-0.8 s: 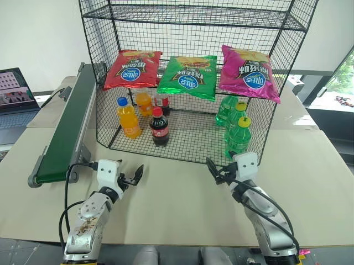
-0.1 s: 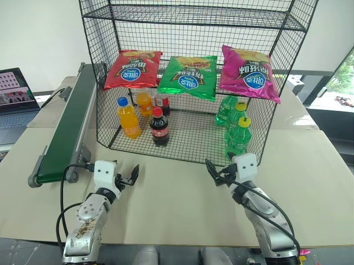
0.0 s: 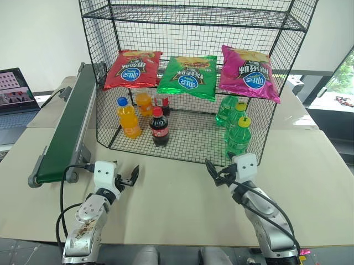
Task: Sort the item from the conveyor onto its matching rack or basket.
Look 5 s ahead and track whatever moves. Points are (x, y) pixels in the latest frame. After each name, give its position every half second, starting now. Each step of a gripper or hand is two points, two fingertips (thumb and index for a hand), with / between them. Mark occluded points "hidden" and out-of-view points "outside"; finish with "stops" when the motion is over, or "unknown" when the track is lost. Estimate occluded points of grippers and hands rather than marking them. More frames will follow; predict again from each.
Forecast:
orange soda bottle with blue cap: (128, 119) (129, 118) (98, 88) (63, 48) (80, 58) (74, 68) (67, 80) (60, 93) (50, 112) (37, 132) (29, 148)
left gripper: (116, 161)/(139, 165) (118, 160)/(141, 164) (120, 159)/(142, 164) (120, 158)/(142, 163) (114, 156)/(138, 161) (58, 153)/(89, 152) (9, 153)/(44, 146) (11, 150)/(44, 143) (12, 147)/(44, 140) (13, 144)/(45, 138) (15, 143)/(44, 138)
right gripper: (205, 158)/(228, 152) (205, 158)/(228, 152) (205, 158)/(228, 151) (205, 158)/(227, 151) (203, 154)/(225, 147) (186, 149)/(202, 134) (156, 150)/(164, 124) (146, 147)/(152, 119) (146, 143)/(154, 115) stops
human hand: outside outside (96, 72)/(106, 72) (60, 30)/(69, 28) (79, 37)/(88, 34) outside outside outside outside outside outside

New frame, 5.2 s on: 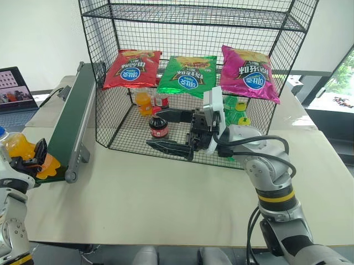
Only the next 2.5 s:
orange soda bottle with blue cap: (27, 153) (72, 136) (124, 117) (128, 123) stops
left gripper: (17, 142)/(44, 138) (63, 128)/(87, 126) (115, 112)/(136, 113) (119, 115)/(139, 115) (112, 134)/(134, 135) (126, 165)/(147, 172)
right gripper: (146, 142)/(155, 113) (150, 139)/(164, 116) (153, 137)/(173, 119) (156, 136)/(176, 119) (157, 137)/(176, 120) (189, 165)/(209, 155)

